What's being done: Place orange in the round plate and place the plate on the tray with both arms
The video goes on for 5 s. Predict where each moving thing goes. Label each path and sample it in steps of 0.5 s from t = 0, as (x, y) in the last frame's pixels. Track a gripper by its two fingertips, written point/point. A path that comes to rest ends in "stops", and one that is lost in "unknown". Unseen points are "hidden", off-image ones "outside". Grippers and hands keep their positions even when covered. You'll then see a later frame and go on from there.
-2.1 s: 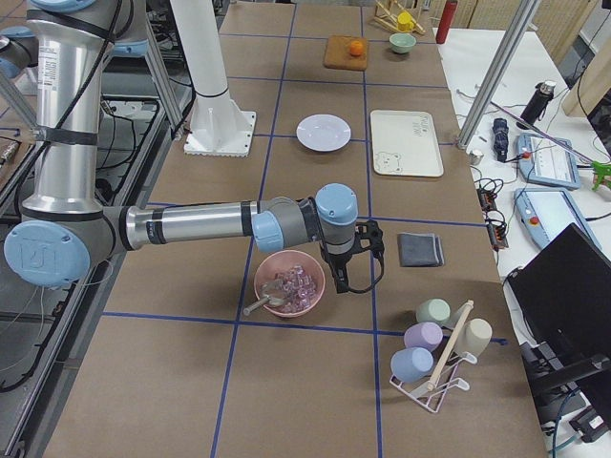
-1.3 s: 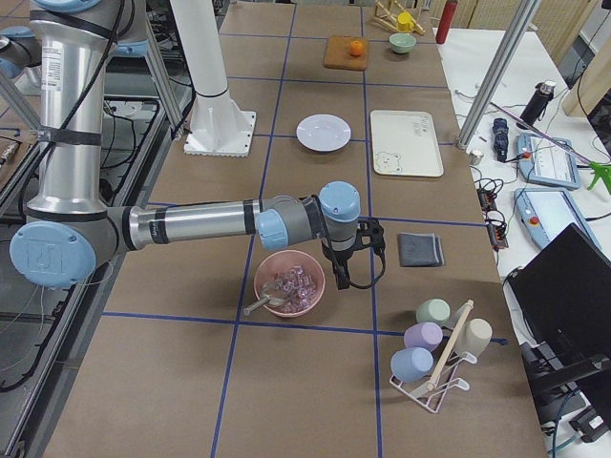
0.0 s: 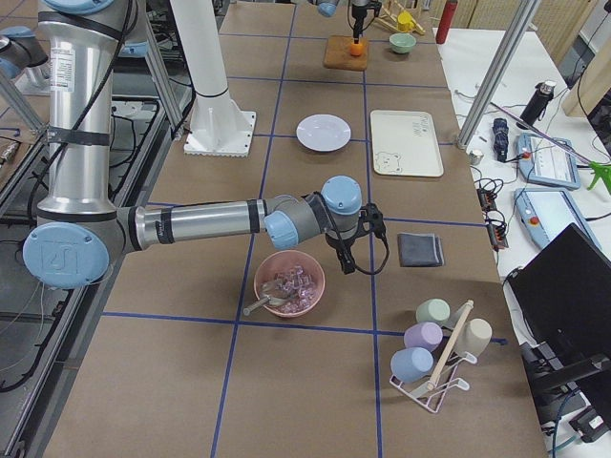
orange: (356, 48) (356, 48) (357, 50) (358, 58) (350, 78) (337, 104) (326, 127) (323, 134) stops
robot's left gripper: (358, 36)/(355, 46) (356, 46)/(352, 55) (355, 49)/(352, 57) (361, 54)/(358, 60) (343, 82)/(342, 89) (327, 108)/(326, 117) (325, 126)/(324, 135) (322, 128)/(320, 139) (327, 114)/(325, 126) (339, 83)/(336, 92) (349, 58)/(345, 67)
robot's right gripper: (335, 240)/(345, 268) (337, 238)/(347, 265) (337, 237)/(348, 265) (337, 237)/(348, 264) (338, 235)/(349, 262) (338, 232)/(348, 258) (340, 227)/(349, 253) (344, 215)/(352, 241) (347, 188)/(353, 212) (335, 157)/(337, 179) (332, 140)/(330, 162)

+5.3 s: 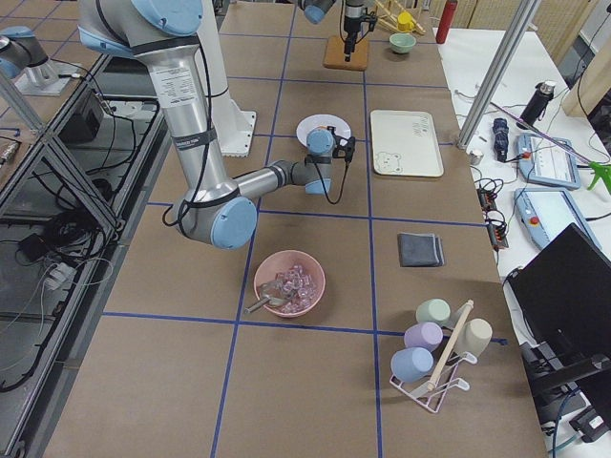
orange: (323, 134) (323, 134) (323, 134) (323, 133) (324, 129) (341, 123) (360, 117) (381, 116) (403, 126) (412, 132) (412, 134)
white round plate: (324, 133) (324, 133) (324, 133) (324, 132) (325, 128) (339, 122) (356, 117) (374, 116) (396, 127) (404, 133) (404, 135)
robot's left gripper: (350, 55)/(346, 64) (353, 51)/(349, 60) (353, 50)/(349, 59) (352, 49)/(349, 57) (352, 47)/(349, 56) (353, 47)/(349, 56) (355, 44)/(351, 53) (365, 25)/(361, 35) (369, 14)/(364, 24) stops
robot's right gripper: (332, 138)/(328, 160) (325, 136)/(320, 157) (322, 135)/(317, 154) (321, 136)/(317, 152) (321, 137)/(319, 142) (327, 128)/(327, 130) (344, 119)/(344, 120) (367, 123)/(367, 124) (387, 127)/(387, 128) (391, 134)/(390, 135) (391, 130)/(383, 140)

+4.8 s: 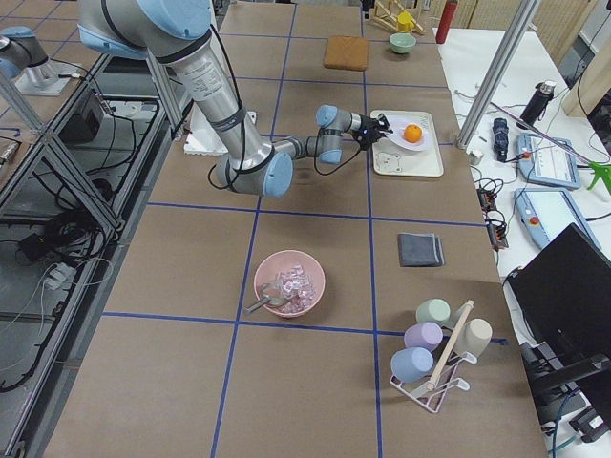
robot's left gripper: (370, 11)/(365, 21) (371, 9)/(366, 19) (371, 9)/(366, 19) (370, 9)/(365, 19) (371, 7)/(365, 17) outside/(367, 6) outside outside outside outside outside
robot's right gripper: (391, 134)/(389, 136) (380, 126)/(369, 142) (358, 127)/(348, 147) (367, 138)/(363, 161) (387, 177)/(389, 203) (382, 235)/(390, 264) (376, 264)/(389, 294) (383, 256)/(399, 285) (369, 260)/(385, 289) (355, 267)/(369, 298) (353, 262)/(366, 291)

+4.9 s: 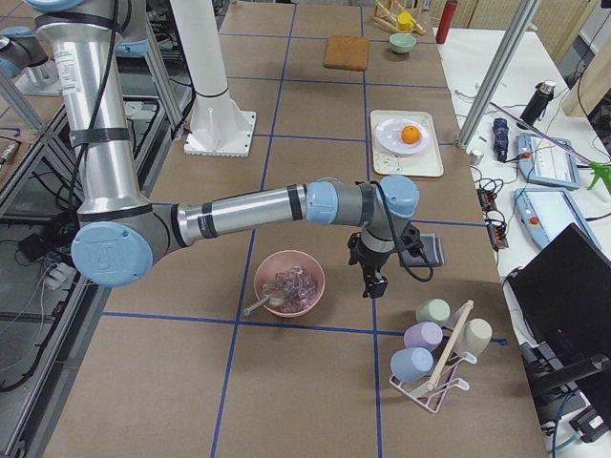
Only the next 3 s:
robot's right gripper: (353, 265)/(366, 295) (352, 251)/(365, 280) (340, 257)/(351, 286) (340, 256)/(350, 285) (345, 252)/(356, 281) stops

